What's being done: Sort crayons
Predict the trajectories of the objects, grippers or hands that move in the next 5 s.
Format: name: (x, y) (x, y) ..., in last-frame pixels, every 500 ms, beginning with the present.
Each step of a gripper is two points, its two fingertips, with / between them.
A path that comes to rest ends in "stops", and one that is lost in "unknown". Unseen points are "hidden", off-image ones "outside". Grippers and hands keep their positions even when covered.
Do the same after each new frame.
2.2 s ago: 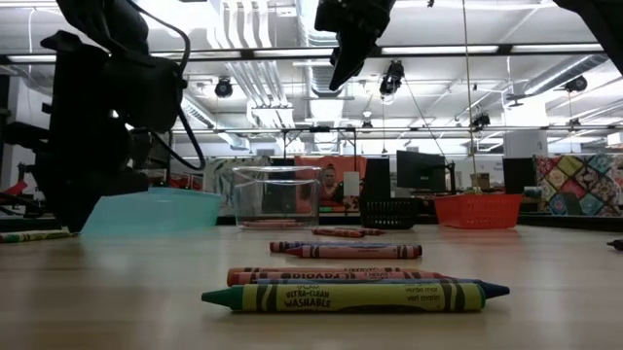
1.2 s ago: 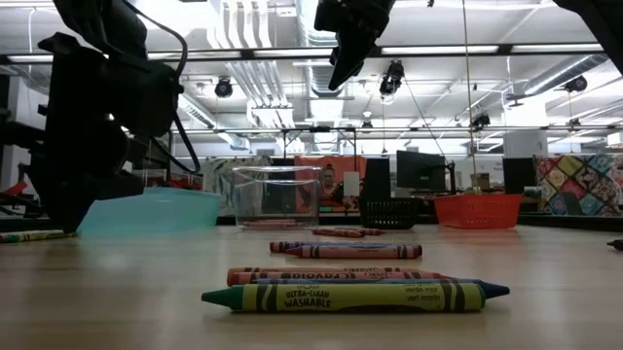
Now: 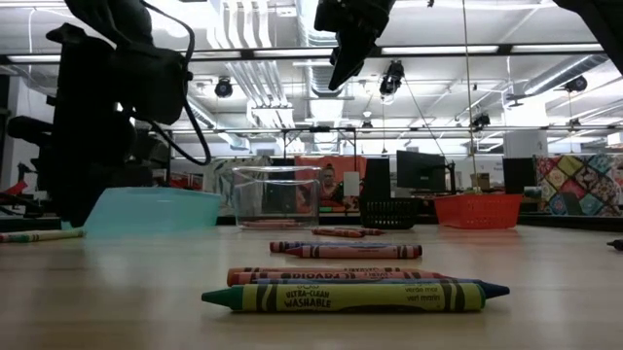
green crayon: (48, 235) (50, 235) (52, 236) (54, 236) (56, 236) (59, 236) (84, 224) (133, 178) (190, 114) (246, 50) (274, 21)
robot's left gripper: (66, 219)/(74, 224) (61, 228)/(68, 232) (72, 229)/(80, 233) (70, 223)/(78, 227) (70, 232)/(78, 237) (69, 235)/(77, 239) (79, 234)/(79, 234) (194, 149)/(194, 149) (281, 35)/(281, 35) (279, 30)/(279, 29) (269, 17)/(269, 16)
robot's right gripper: (333, 82)/(331, 87) (333, 82)/(331, 87) (332, 82)/(330, 86) (331, 81)/(329, 86) (330, 81)/(329, 86) (331, 84)/(329, 89) (334, 86)/(332, 90) (343, 93)/(340, 99) (303, 103)/(301, 108) (288, 81)/(286, 87) (280, 50)/(279, 57)

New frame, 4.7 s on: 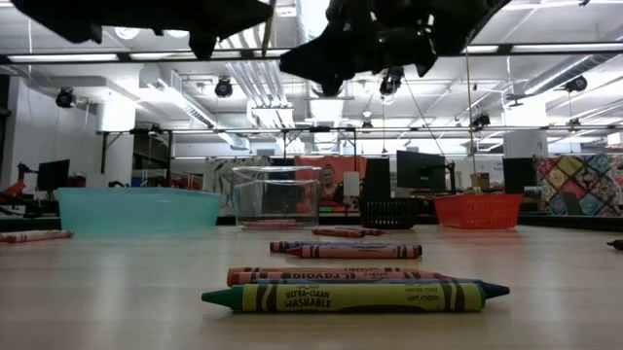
green crayon: (269, 24) (278, 19) (287, 15) (308, 39) (348, 108) (383, 157) (380, 183) (373, 193) (375, 198) hidden hidden
robot's left gripper: (271, 14)/(271, 14) (272, 16)/(272, 16) (292, 17)/(293, 17) (289, 28)/(291, 23) (279, 40)/(285, 34) (273, 46)/(280, 40) (273, 46)/(280, 40) (273, 45)/(280, 39) (273, 48)/(280, 42) (272, 50)/(279, 44) (272, 53)/(279, 47)
robot's right gripper: (281, 58)/(280, 65) (276, 39)/(274, 46) (273, 38)/(272, 44) (275, 52)/(275, 52) (335, 130)/(336, 130) (384, 173)/(384, 173) (378, 186)/(378, 186) (370, 193)/(370, 193) (377, 200)/(377, 200) (375, 203)/(383, 204) (367, 164)/(374, 166)

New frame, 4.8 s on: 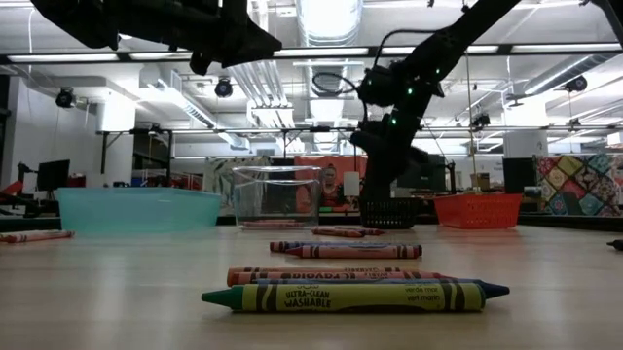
robot's left gripper: (272, 52)/(279, 46) (277, 52)/(283, 46) (283, 51)/(289, 45) stops
robot's right gripper: (369, 187)/(377, 188) (374, 131)/(379, 134) (429, 113)/(430, 118) (519, 136)/(513, 140) outside outside outside outside outside outside outside

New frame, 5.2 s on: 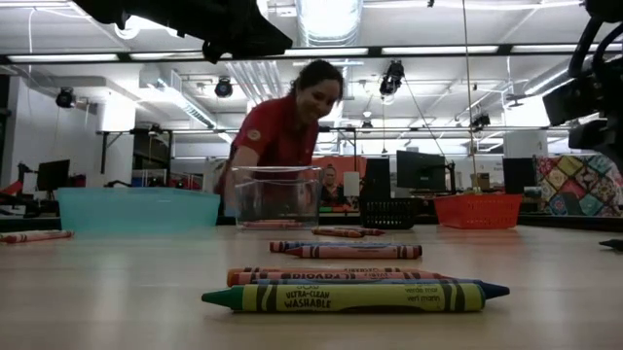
green crayon: (618, 244) (617, 244) (615, 244) (613, 243) (584, 229) (466, 169) (393, 152) (377, 193) hidden hidden hidden
robot's right gripper: outside outside outside outside (600, 229)/(600, 229) (451, 168)/(452, 168) (390, 153)/(390, 153) (377, 198)/(377, 198) (378, 204)/(378, 204) (374, 204)/(381, 203) (369, 162)/(377, 162)

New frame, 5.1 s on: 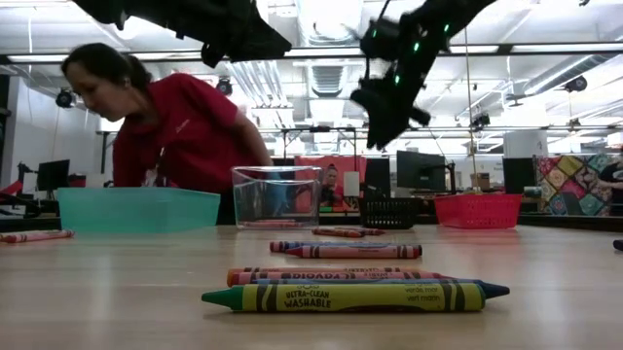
robot's left gripper: (283, 53)/(288, 48) (289, 46)/(293, 39) (281, 54)/(281, 48) (281, 79)/(276, 74) (287, 163)/(279, 164) (285, 204)/(277, 210) (281, 235)/(274, 246) stops
robot's right gripper: (368, 147)/(375, 148) (363, 81)/(366, 85) (373, 44)/(372, 54) (388, 39)/(383, 52) (420, 53)/(410, 67) (419, 54)/(410, 67) stops

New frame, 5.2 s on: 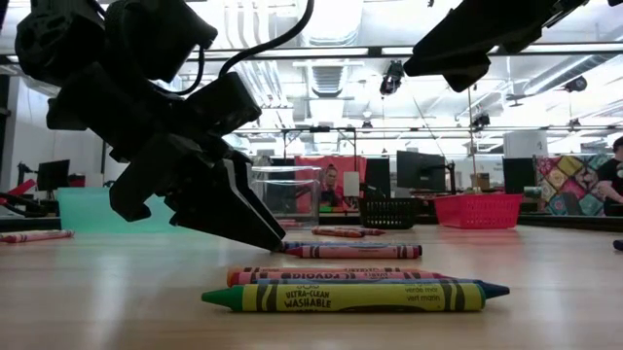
purple crayon: (333, 247) (333, 247) (333, 247) (333, 247) (333, 247) (333, 247) (333, 247) (333, 247) (336, 248) (339, 188) (342, 140)
robot's left gripper: (279, 236)/(275, 243) (281, 234)/(277, 241) (282, 233)/(278, 239) (289, 247)/(286, 255) (288, 256)/(285, 264) (286, 260)/(284, 265) (284, 256)/(282, 261) (280, 255)/(278, 260) (280, 255)/(279, 256) (287, 222)/(287, 222) (301, 127)/(301, 127)
robot's right gripper: (416, 57)/(408, 69) (416, 57)/(408, 69) (416, 57)/(408, 69) (417, 58)/(409, 70) (417, 58)/(409, 70) (417, 58)/(408, 70) (416, 57)/(408, 69) (416, 57)/(408, 69) (416, 57)/(408, 69) (408, 49)/(400, 61) (349, 47)/(347, 51)

